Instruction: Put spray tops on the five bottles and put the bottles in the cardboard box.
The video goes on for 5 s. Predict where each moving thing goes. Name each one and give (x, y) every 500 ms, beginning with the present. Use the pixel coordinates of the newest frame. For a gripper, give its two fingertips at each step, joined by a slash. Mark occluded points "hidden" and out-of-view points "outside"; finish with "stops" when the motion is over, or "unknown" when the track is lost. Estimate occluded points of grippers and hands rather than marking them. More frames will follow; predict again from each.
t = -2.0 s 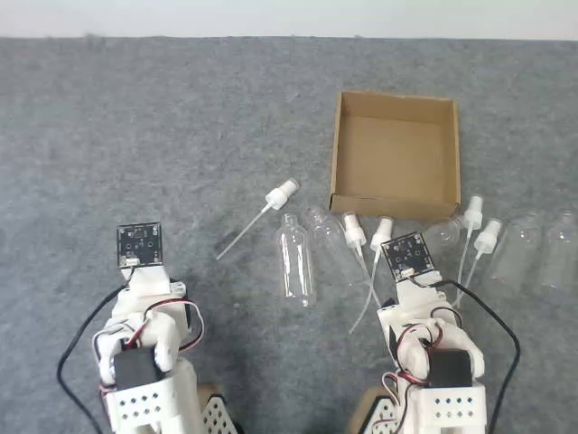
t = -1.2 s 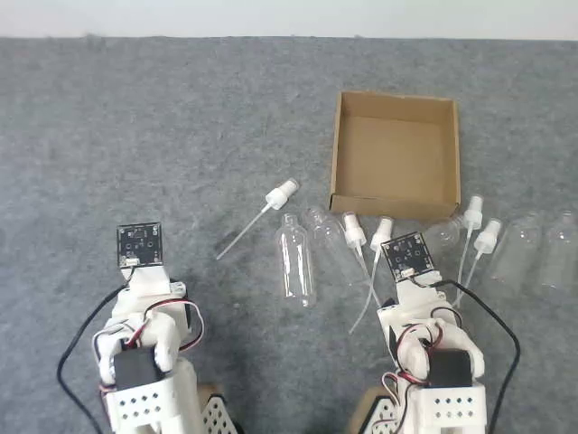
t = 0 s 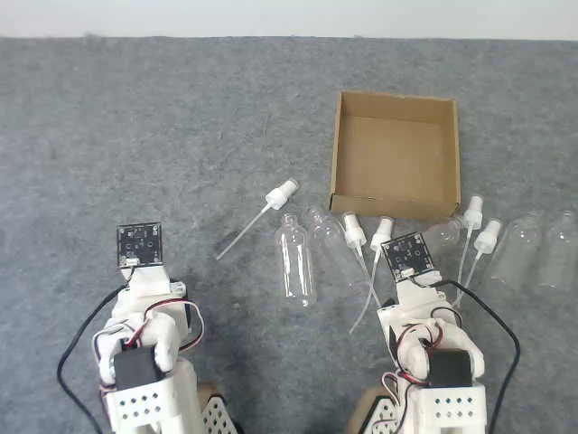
left gripper: (160, 279)/(172, 278) (160, 279)/(172, 278) (160, 279)/(172, 278) (163, 279)/(174, 278) (165, 278)/(177, 278) (167, 278)/(179, 278) (167, 278)/(179, 278) (167, 278)/(179, 278) (166, 272)/(178, 272) (172, 255)/(184, 260) (214, 202)/(236, 216)
right gripper: (397, 284)/(408, 280) (397, 284)/(408, 280) (397, 284)/(408, 280) (413, 269)/(424, 266) (428, 253)/(439, 252) (466, 235)/(481, 236) (547, 213)/(573, 217) (539, 234)/(576, 239) (538, 255)/(576, 260) (534, 282)/(569, 289) (525, 295)/(560, 302)

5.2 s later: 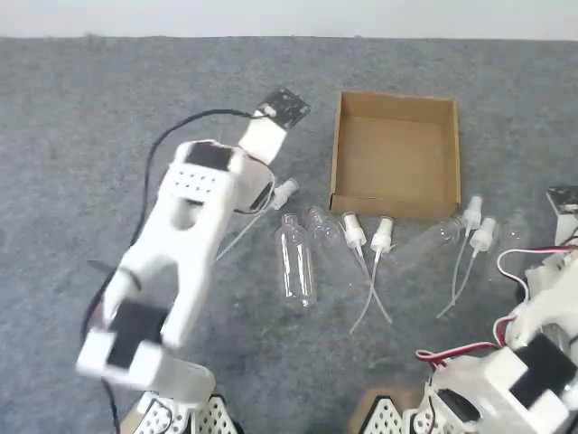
white spray top with tube: (266, 211) (266, 211) (256, 205) (216, 211) hidden hidden hidden hidden hidden hidden hidden
left gripper: (240, 171)/(268, 190) (261, 176)/(285, 193) (267, 179)/(284, 193) (230, 182)/(245, 191) (208, 202)/(224, 209) (210, 232)/(226, 240) (211, 263)/(228, 270) stops
right gripper: (522, 296)/(557, 303) (519, 296)/(555, 303) (518, 296)/(554, 303) (518, 296)/(554, 303) (517, 296)/(553, 303) (516, 297)/(551, 303) (514, 297)/(549, 303) (512, 293)/(548, 297) (511, 290)/(546, 293) (510, 294)/(546, 296) (510, 298)/(545, 298)

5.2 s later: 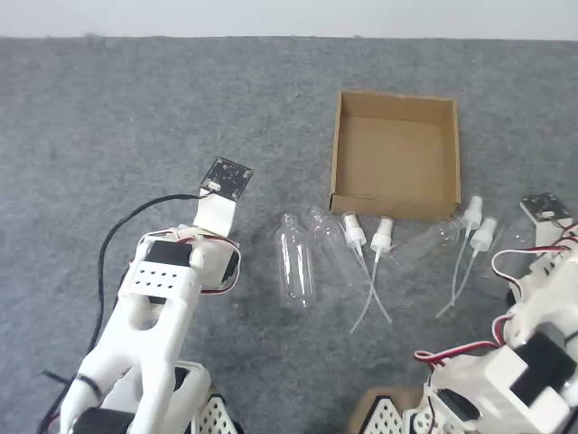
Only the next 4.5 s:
white spray top with tube: hidden hidden hidden (164, 194) (146, 169) (167, 137) (197, 139) (218, 148) (234, 153) (231, 149)
clear plastic bottle: hidden hidden hidden hidden (286, 242) (265, 245) (262, 243) (263, 246) stops
left gripper: (211, 263)/(228, 270) (211, 263)/(228, 270) (206, 196)/(225, 202) (155, 131)/(184, 133) (113, 111)/(145, 109) (126, 79)/(156, 76) (160, 82)/(189, 79) (185, 100)/(211, 96) (202, 107)/(227, 106) (198, 103)/(224, 103)
right gripper: (509, 299)/(545, 299) (498, 312)/(533, 307) (502, 237)/(538, 231) (334, 227)/(370, 207) (257, 235)/(290, 205) (234, 247)/(266, 214) (232, 243)/(264, 211) (232, 249)/(264, 214) stops

